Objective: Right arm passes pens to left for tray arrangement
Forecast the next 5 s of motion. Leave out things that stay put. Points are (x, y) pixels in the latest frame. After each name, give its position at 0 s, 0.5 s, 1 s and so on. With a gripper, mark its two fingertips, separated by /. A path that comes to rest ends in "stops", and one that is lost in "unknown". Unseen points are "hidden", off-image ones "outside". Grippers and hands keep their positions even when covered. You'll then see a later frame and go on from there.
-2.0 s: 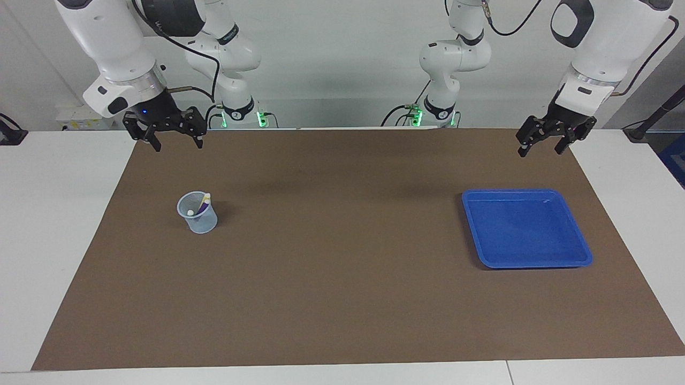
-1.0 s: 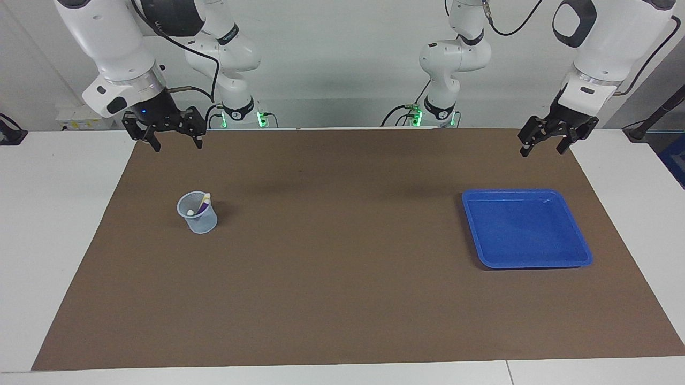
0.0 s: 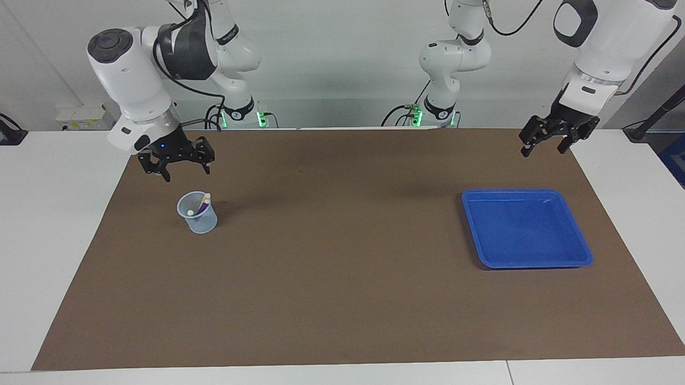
green pen: (196, 217) (196, 217) (196, 217) (196, 217) (196, 217) (196, 217) (196, 216) (190, 203) (219, 186) (273, 178) (332, 176)
robot's left gripper: (526, 154)/(560, 151) (527, 154)/(560, 151) (528, 154)/(562, 151) (528, 154)/(562, 151) (528, 154)/(562, 151) (525, 155)/(557, 152) (519, 155)/(551, 153) (502, 157)/(529, 153) (474, 158)/(493, 156) (457, 159)/(469, 155) (443, 166)/(443, 158)
robot's right gripper: (170, 179)/(207, 172) (158, 208)/(193, 200) (168, 214)/(194, 208) (178, 219)/(201, 213) (184, 220)/(203, 214) (189, 218)/(198, 216) (189, 216)/(195, 214) (182, 203)/(189, 201) (204, 186)/(211, 183) (263, 179)/(269, 178) (318, 177)/(323, 177)

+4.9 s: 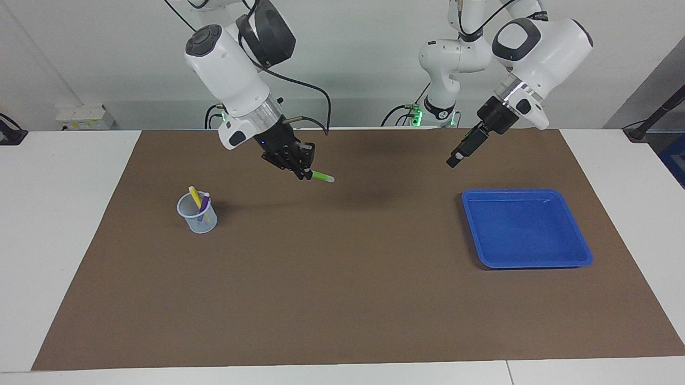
green pen: (319, 175) (368, 177) (393, 179) (402, 181) (404, 181) (404, 181) (403, 182) (402, 182) (401, 181) (406, 179) (425, 174)
robot's left gripper: (450, 165)/(453, 157) (434, 170)/(426, 160) (413, 166)/(401, 159) (398, 172)/(387, 164) (405, 180)/(391, 172) (401, 187)/(390, 180) (399, 186)/(392, 182) (398, 185)/(395, 183) (398, 185)/(395, 183) (398, 184)/(395, 182) (422, 176)/(422, 175)
robot's right gripper: (305, 177)/(310, 177) (347, 175)/(350, 177) (370, 177)/(373, 179) (379, 176)/(381, 178) (379, 177)/(381, 179) (379, 177)/(381, 179) (378, 177)/(381, 179) (378, 178)/(380, 180) (378, 178)/(380, 180) (340, 175)/(357, 181) (253, 181)/(286, 176)

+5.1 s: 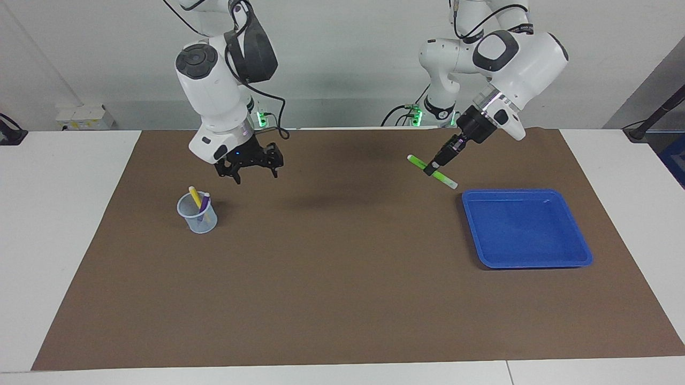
green pen: (432, 172) (456, 173) (477, 177) (492, 188) (497, 203) (498, 216) (495, 221) stops
robot's left gripper: (428, 173)/(429, 172) (456, 168)/(459, 167) (474, 174)/(479, 174) (487, 187)/(492, 187) (493, 202)/(497, 202) (493, 219)/(497, 219) (488, 221)/(493, 221) (487, 220)/(491, 220) (484, 222)/(502, 220) (493, 222)/(512, 219) (496, 217)/(515, 212)
robot's right gripper: (239, 182)/(273, 175) (188, 192)/(220, 181) (172, 195)/(202, 181) (177, 195)/(201, 184) (177, 196)/(196, 188) (178, 195)/(195, 190) (180, 195)/(194, 191) (185, 194)/(192, 192) stops

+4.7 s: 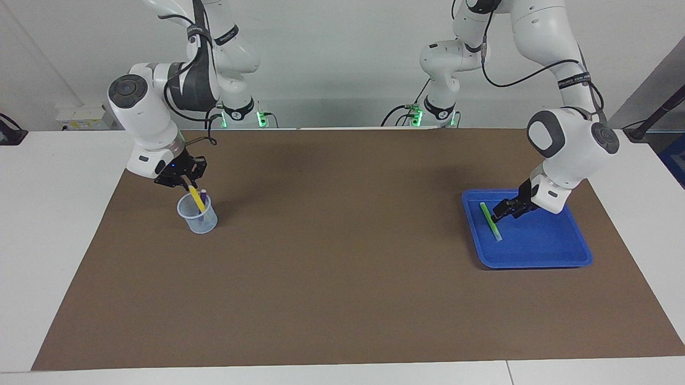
yellow pen: (198, 200) (199, 196) (199, 192) (212, 176) (257, 173) (305, 175) (341, 176) (369, 176) (386, 171) stops
robot's left gripper: (495, 221)/(513, 217) (495, 215)/(514, 209) (491, 205)/(509, 197) (484, 190)/(498, 182) (479, 173)/(491, 164) (469, 168)/(472, 155) (452, 178)/(447, 164) (437, 187)/(424, 172) (420, 192)/(403, 176) (404, 186)/(389, 172) (401, 184)/(384, 169)
robot's right gripper: (189, 189)/(194, 187) (188, 195)/(194, 193) (195, 190)/(201, 187) (202, 169)/(208, 166) (243, 164)/(249, 162) (294, 164)/(300, 163) (327, 163)/(332, 163) (359, 163)/(363, 164) (372, 158)/(375, 158) stops

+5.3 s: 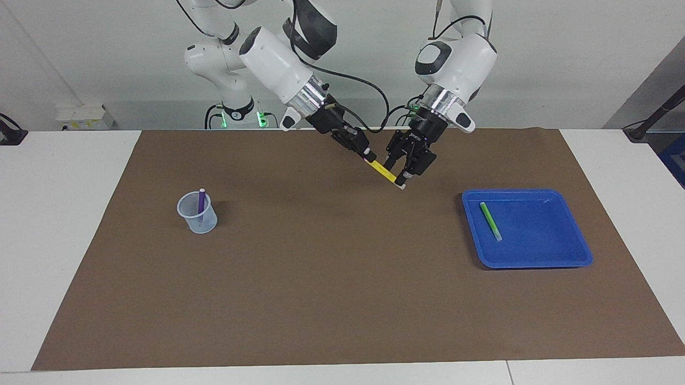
yellow pen: (385, 172) (385, 172) (385, 172) (385, 173) (384, 174) (384, 175) (396, 176) (429, 174) (461, 169) (492, 172) (507, 185)
robot's left gripper: (398, 185)/(385, 173) (399, 185)/(385, 172) (396, 183)/(381, 171) (390, 183)/(380, 174) (384, 180)/(380, 177) (385, 181)/(381, 177) (395, 184)/(392, 180) (427, 180)/(426, 177) (458, 174)/(460, 172) (488, 175)/(492, 174) (503, 186)/(508, 186)
robot's right gripper: (370, 159)/(374, 160) (370, 159)/(374, 160) (370, 159)/(374, 160) (370, 159)/(374, 160) (369, 160)/(373, 161) (368, 160)/(374, 161) (347, 159)/(367, 162) (284, 170)/(314, 168) (224, 182)/(256, 173) (191, 194)/(219, 183) (191, 196)/(215, 186)

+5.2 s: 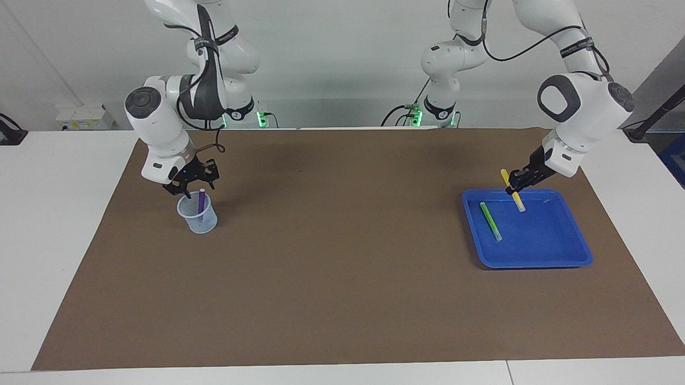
yellow pen: (513, 190) (518, 205) (520, 216) (521, 219) stops
purple pen: (201, 206) (201, 206) (200, 206) (199, 206) (197, 207) (193, 208) (188, 209) (188, 209) (193, 198) (207, 183) (228, 181)
robot's left gripper: (509, 193)/(514, 193) (514, 208)/(519, 207) (517, 220)/(522, 219) (516, 222)/(521, 222) (516, 224)/(526, 223) (515, 226)/(535, 224) (522, 223)/(540, 220) (511, 222)/(526, 215) (502, 214)/(512, 204) (502, 199)/(507, 187) (500, 188)/(497, 175)
robot's right gripper: (190, 197)/(212, 188) (191, 197)/(210, 190) (193, 198)/(207, 193) (193, 196)/(200, 194) (188, 197)/(194, 194) (183, 200)/(189, 197) (179, 200)/(185, 197) (179, 205)/(185, 202) (187, 196)/(193, 193) (198, 180)/(205, 176) (237, 175)/(244, 172)

